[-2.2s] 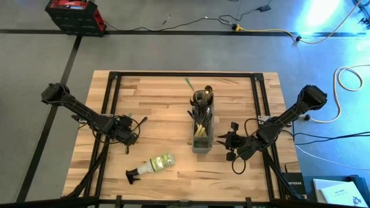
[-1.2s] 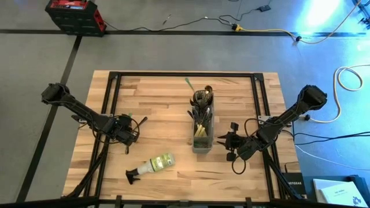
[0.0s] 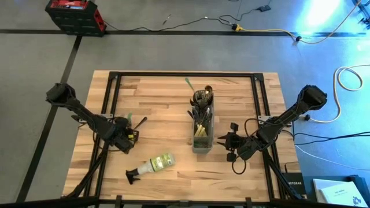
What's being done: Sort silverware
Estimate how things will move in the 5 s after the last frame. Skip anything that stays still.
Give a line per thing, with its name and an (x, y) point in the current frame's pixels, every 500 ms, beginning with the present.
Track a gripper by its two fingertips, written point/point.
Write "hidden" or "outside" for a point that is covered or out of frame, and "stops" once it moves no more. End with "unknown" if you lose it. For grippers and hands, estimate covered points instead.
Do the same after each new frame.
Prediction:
dark metal fork: (128, 137) (127, 135) (133, 133) (140, 132) (148, 129) (151, 128) (151, 127) (151, 127) (151, 127) (151, 127) (153, 123)
dark metal fork: (134, 129) (132, 129) (139, 128) (147, 126) (156, 124) stops
robot's left gripper: (127, 131)/(131, 132) (126, 132)/(131, 133) (130, 134)/(131, 134) (141, 131)/(141, 131) (157, 121)/(157, 121) (157, 121)/(158, 123) (152, 119)/(154, 123) (161, 114)/(158, 117) (157, 117)/(153, 116) (154, 123)/(149, 122) (153, 122)/(151, 121)

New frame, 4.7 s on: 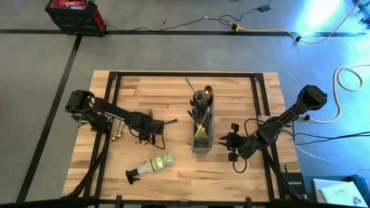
dark metal fork: (151, 127) (155, 121) (162, 109) (177, 89) (188, 84) (198, 81) (204, 90) (202, 91) (202, 100) (202, 106) (202, 107)
robot's left gripper: (154, 123)/(149, 121) (152, 119)/(152, 119) (162, 104)/(162, 104) (177, 84)/(177, 84) (186, 77)/(186, 77) (198, 77)/(198, 77) (203, 84)/(203, 84) (202, 84)/(202, 84) (202, 83)/(201, 83) (202, 78)/(201, 78) (162, 78)/(162, 79)

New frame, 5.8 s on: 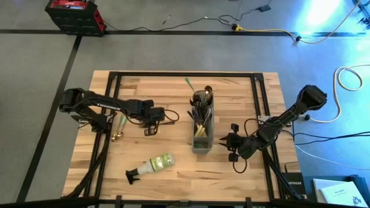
dark metal fork: (157, 124) (158, 125) (158, 125) (160, 125) (160, 125) (160, 125) (160, 125) (165, 108) (170, 91) (179, 80) (186, 78)
robot's left gripper: (154, 119)/(154, 120) (153, 122)/(153, 123) (154, 123)/(155, 125) (156, 122)/(156, 123) (159, 124)/(159, 125) (158, 126)/(158, 127) (157, 126)/(157, 127) (157, 124)/(157, 124) (163, 101)/(163, 101) (169, 74)/(169, 74) (179, 75)/(179, 75)

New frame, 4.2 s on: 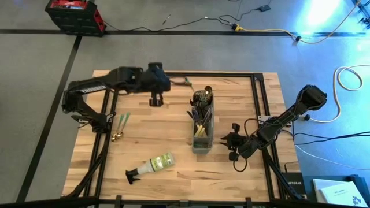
dark metal fork: (173, 83) (184, 78) (188, 79) (193, 87) (195, 93) (195, 93) (194, 93) (195, 94) hidden (203, 113) (203, 113)
robot's left gripper: (166, 84)/(166, 84) (175, 75)/(175, 75) (184, 76)/(184, 76) (191, 75)/(191, 75) (193, 86)/(193, 86) (188, 87)/(188, 87) (193, 89)/(193, 89) (198, 92)/(196, 92) (194, 81)/(190, 83) (151, 74)/(152, 78) (139, 90)/(142, 94)

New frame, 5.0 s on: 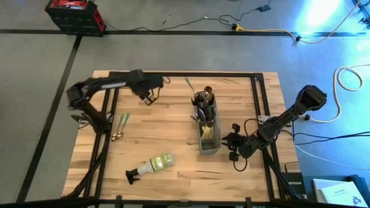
gray bin of utensils: (207, 124) (205, 125) (203, 125) (199, 125) stops
robot's left gripper: (139, 89)/(142, 93) (154, 102)/(156, 105) (154, 113)/(157, 115) (155, 110)/(158, 113) (155, 110)/(158, 113) (155, 109)/(157, 111) (152, 108)/(155, 111) (150, 116)/(152, 119) (140, 131)/(141, 135) (125, 121)/(125, 125) (120, 127)/(120, 131)
robot's right gripper: (220, 143)/(221, 140) (215, 137)/(216, 134) (211, 133)/(211, 130) (205, 126)/(206, 122) (197, 142)/(197, 138) (209, 171)/(207, 167) (207, 173)/(205, 170) stops

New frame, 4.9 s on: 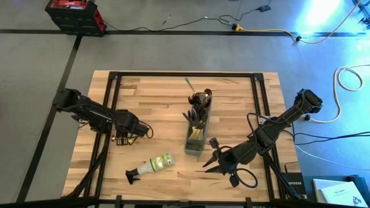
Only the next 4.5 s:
robot's left gripper: (121, 127)/(121, 131) (120, 126)/(121, 130) (119, 125)/(121, 129) (120, 127)/(122, 130) (121, 127)/(123, 130) (123, 122)/(124, 125) (128, 121)/(131, 123) (128, 118)/(132, 120) (128, 119)/(131, 120) (128, 122)/(132, 123)

